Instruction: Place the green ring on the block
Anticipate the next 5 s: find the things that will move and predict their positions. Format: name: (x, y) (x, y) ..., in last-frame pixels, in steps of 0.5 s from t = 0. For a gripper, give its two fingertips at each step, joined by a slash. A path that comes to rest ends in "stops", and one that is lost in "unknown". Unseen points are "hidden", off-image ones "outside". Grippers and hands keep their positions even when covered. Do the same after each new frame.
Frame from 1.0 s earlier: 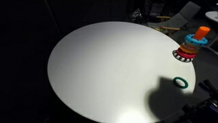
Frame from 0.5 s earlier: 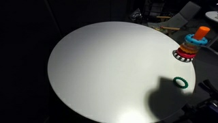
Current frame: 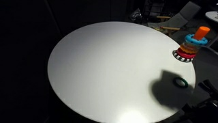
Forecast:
green ring: (181, 83) (181, 83) (181, 83) (181, 83) (181, 83) (181, 83) (181, 83) (181, 83) (181, 83) (180, 82) (184, 76)
gripper: outside outside outside outside outside/(208, 55) (207, 62)/(191, 67) (198, 73)/(183, 78) (189, 77)/(175, 83) (185, 79)/(172, 84) (182, 78)/(172, 81) (186, 72)/(176, 75)

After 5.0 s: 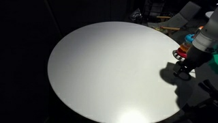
green ring: (184, 76) (194, 63) (203, 50) (208, 37) (210, 32) (209, 30) (209, 29) (207, 30) (204, 31) (203, 33) (202, 36)
gripper: (186, 72)/(176, 75) (196, 63)/(184, 65) (205, 47)/(192, 49) (214, 33)/(200, 34) (217, 26)/(203, 27) (217, 26)/(203, 26) (214, 26)/(200, 26) (210, 26)/(197, 26) (206, 35)/(194, 33) (209, 36)/(192, 35) (214, 35)/(196, 34)

